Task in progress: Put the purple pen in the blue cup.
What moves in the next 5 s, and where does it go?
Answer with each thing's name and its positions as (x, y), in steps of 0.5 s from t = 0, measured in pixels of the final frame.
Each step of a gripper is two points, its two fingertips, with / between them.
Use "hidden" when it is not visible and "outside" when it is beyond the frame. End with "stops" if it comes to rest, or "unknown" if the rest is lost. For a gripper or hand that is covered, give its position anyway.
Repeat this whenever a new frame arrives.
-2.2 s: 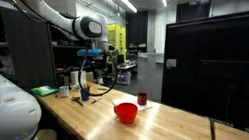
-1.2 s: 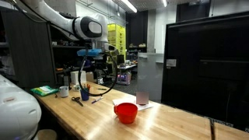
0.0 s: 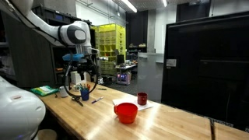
gripper: (94, 83)/(84, 81) (86, 84)/(79, 82) (86, 86)/(79, 84) (90, 90)/(82, 88) (94, 93)/(87, 91) (97, 96)/(90, 93) (98, 98)/(91, 95) (99, 101)/(92, 98) (100, 103)/(94, 100) (101, 104)/(95, 102) (98, 103)/(96, 102)

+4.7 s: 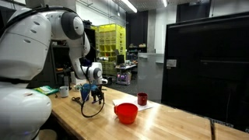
purple pen: (98, 100) (98, 101) (95, 96) (92, 92) (88, 89) (85, 85) (86, 86) (89, 83) (85, 79) stops
gripper: (100, 104)/(95, 102) (98, 102)/(97, 102) (97, 101)/(96, 101) (92, 91)/(90, 91) (83, 81)/(82, 81) (79, 78)/(77, 79) (86, 87)/(85, 87) (92, 85)/(90, 85) (87, 80)/(86, 80) (85, 78)/(84, 79) (85, 78)/(84, 79)

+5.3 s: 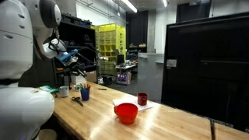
purple pen: (85, 76) (86, 77) (86, 78) (87, 79) (87, 82) (87, 86) (87, 89) (86, 93) stops
gripper: (87, 76)/(86, 77) (86, 75)/(86, 76) (88, 76)/(88, 77) (89, 78)/(88, 79) (89, 81)/(89, 81) (89, 84)/(88, 84) (89, 83)/(86, 86) (88, 81)/(84, 85) (88, 75)/(82, 79) (90, 76)/(83, 80) (91, 81)/(83, 85)

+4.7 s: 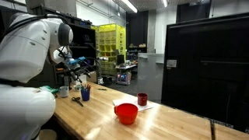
gripper: (91, 78)/(83, 82) (91, 83)/(83, 88) (91, 88)/(83, 93) (92, 87)/(84, 93) (93, 81)/(86, 86) (91, 84)/(88, 86) (92, 82)/(85, 87) (90, 86)/(82, 92) (89, 88)/(86, 90) (87, 87)/(86, 87) (84, 89)/(83, 89)

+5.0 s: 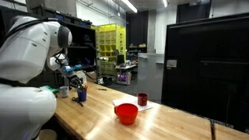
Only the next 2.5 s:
gripper: (84, 89)/(83, 89) (85, 88)/(82, 89) (88, 81)/(82, 85) (93, 75)/(83, 79) (100, 79)/(89, 81) (105, 84)/(94, 85)

